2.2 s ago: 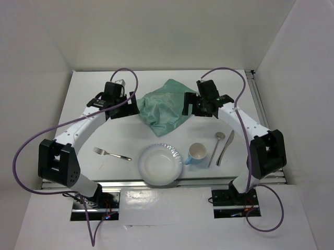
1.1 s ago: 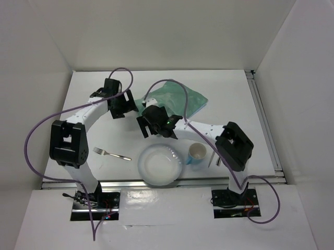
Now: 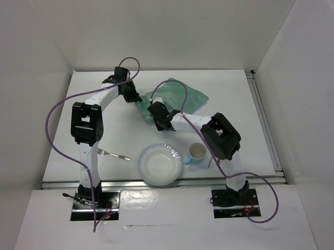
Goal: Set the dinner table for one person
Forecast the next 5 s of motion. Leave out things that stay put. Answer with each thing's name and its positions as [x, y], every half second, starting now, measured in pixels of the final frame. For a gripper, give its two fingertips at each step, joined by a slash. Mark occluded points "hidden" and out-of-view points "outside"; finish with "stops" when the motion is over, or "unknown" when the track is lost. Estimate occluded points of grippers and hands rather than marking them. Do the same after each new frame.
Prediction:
green patterned placemat: [172, 102] [163, 93] [145, 96] [158, 88] [169, 92] [172, 110] [175, 117] [176, 118] [176, 118] [177, 113] [176, 105]
robot's left gripper: [140, 100]/[140, 100] [138, 71]/[138, 71] [129, 68]/[129, 68] [139, 58]/[139, 58] [144, 63]/[144, 63] [132, 106]/[144, 102] [125, 127]/[137, 120] [126, 136]/[138, 129] [135, 127]/[135, 127] [135, 122]/[135, 122] [131, 92]/[131, 92]
robot's right gripper: [162, 124]/[162, 124] [187, 75]/[187, 75] [191, 68]/[191, 68] [194, 60]/[194, 60] [198, 63]/[198, 63] [210, 101]/[224, 103] [212, 104]/[225, 108] [217, 114]/[230, 122] [216, 121]/[227, 130] [218, 123]/[221, 125] [223, 100]/[223, 100]

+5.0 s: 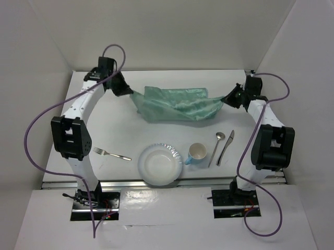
green patterned placemat: [176, 105] [168, 81] [166, 89] [164, 75] [162, 87] [161, 108] stops
robot's left gripper: [131, 92]/[131, 92] [105, 60]/[105, 60] [100, 57]/[100, 57] [106, 47]/[106, 47] [104, 80]/[104, 80] [99, 117]/[110, 108] [115, 100]/[122, 96] [118, 92]/[128, 88] [119, 96]/[128, 92] [116, 94]/[124, 91] [117, 92]/[124, 88]
robot's right gripper: [223, 100]/[223, 100] [232, 69]/[232, 69] [231, 60]/[231, 60] [223, 39]/[223, 39] [216, 73]/[216, 73] [202, 114]/[213, 120] [207, 97]/[214, 101] [202, 92]/[211, 96] [202, 91]/[209, 95] [205, 94]/[205, 94] [205, 94]/[205, 94]

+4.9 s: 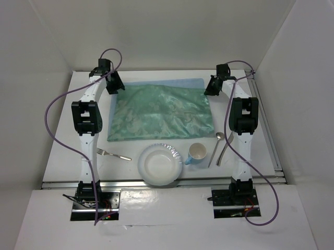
green patterned placemat: [161, 110] [161, 110] [161, 110] [161, 110] [161, 110] [162, 109] [162, 108] [162, 108] [162, 108] [161, 107] [156, 101]
robot's left gripper: [117, 93]/[124, 89] [116, 92]/[123, 89] [119, 92]/[120, 92] [118, 89]/[118, 89] [110, 76]/[110, 76] [113, 87]/[118, 85] [116, 94]/[123, 91] [116, 95]/[122, 93] [119, 94]/[120, 94] [113, 83]/[114, 83] [104, 79]/[110, 76]
robot's right gripper: [205, 94]/[205, 94] [205, 94]/[205, 94] [205, 94]/[205, 94] [206, 93]/[206, 93] [206, 84]/[206, 84] [204, 77]/[204, 77] [204, 78]/[204, 78] [204, 79]/[204, 79] [204, 79]/[204, 79] [204, 78]/[204, 78] [192, 72]/[201, 76]

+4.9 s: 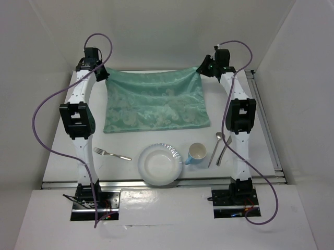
green patterned placemat: [156, 101] [157, 104] [157, 104] [159, 107] [161, 112] [161, 115] stops
light blue mug: [196, 154] [196, 154] [196, 154] [196, 154] [196, 154] [196, 154] [196, 154] [196, 154] [197, 151] [199, 131] [196, 86]
robot's left gripper: [106, 78]/[107, 78] [102, 91]/[115, 86] [119, 110]/[119, 110] [123, 118]/[123, 118] [127, 129]/[127, 129] [116, 115]/[127, 111] [111, 111]/[123, 107] [113, 112]/[126, 108] [115, 114]/[127, 110] [116, 114]/[128, 110] [117, 112]/[129, 108]
robot's right gripper: [196, 71]/[199, 73] [195, 82]/[207, 87] [198, 107]/[198, 107] [198, 119]/[198, 119] [204, 130]/[204, 130] [203, 111]/[215, 116] [200, 133]/[216, 137] [198, 146]/[211, 151] [203, 155]/[206, 157] [206, 130]/[207, 130] [204, 88]/[205, 88]

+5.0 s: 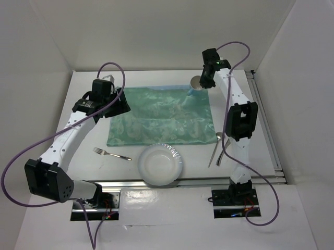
white plate: [160, 164] [160, 164] [160, 164] [160, 164] [160, 164] [161, 164] [164, 164] [166, 148] [164, 121] [164, 113] [162, 112]
robot's left gripper: [117, 112]/[130, 108] [120, 115]/[132, 112] [122, 122]/[135, 119] [123, 150]/[137, 146] [131, 163]/[144, 158] [141, 163]/[151, 161] [147, 160]/[150, 160] [154, 136]/[156, 136] [151, 114]/[152, 113] [150, 107]/[151, 106] [144, 113]/[153, 107]
robot's right gripper: [204, 87]/[205, 88] [205, 89]/[206, 89] [204, 91]/[205, 92] [194, 86]/[208, 90] [205, 69]/[222, 74] [216, 89]/[232, 96] [220, 91]/[237, 97] [221, 90]/[238, 97] [220, 95]/[237, 101] [219, 98]/[236, 104] [214, 114]/[229, 121]

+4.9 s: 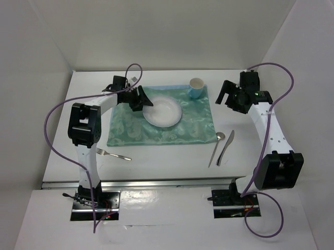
metal spoon: [216, 149] [216, 149] [216, 149] [216, 148] [219, 134] [198, 119] [194, 122] stops
robot's left gripper: [147, 109]/[153, 105] [134, 105]/[146, 100] [125, 99]/[138, 95] [126, 102]/[139, 98] [125, 103]/[138, 100] [123, 103]/[136, 99] [122, 104]/[135, 101] stops
robot's right gripper: [217, 102]/[233, 109] [212, 135]/[224, 143] [213, 144]/[219, 148] [214, 145]/[217, 146] [221, 133]/[222, 134] [197, 112]/[198, 112] [192, 119]/[193, 119] [193, 115]/[201, 116] [220, 142]/[229, 148] [218, 144]/[227, 150] [220, 147]/[224, 150]

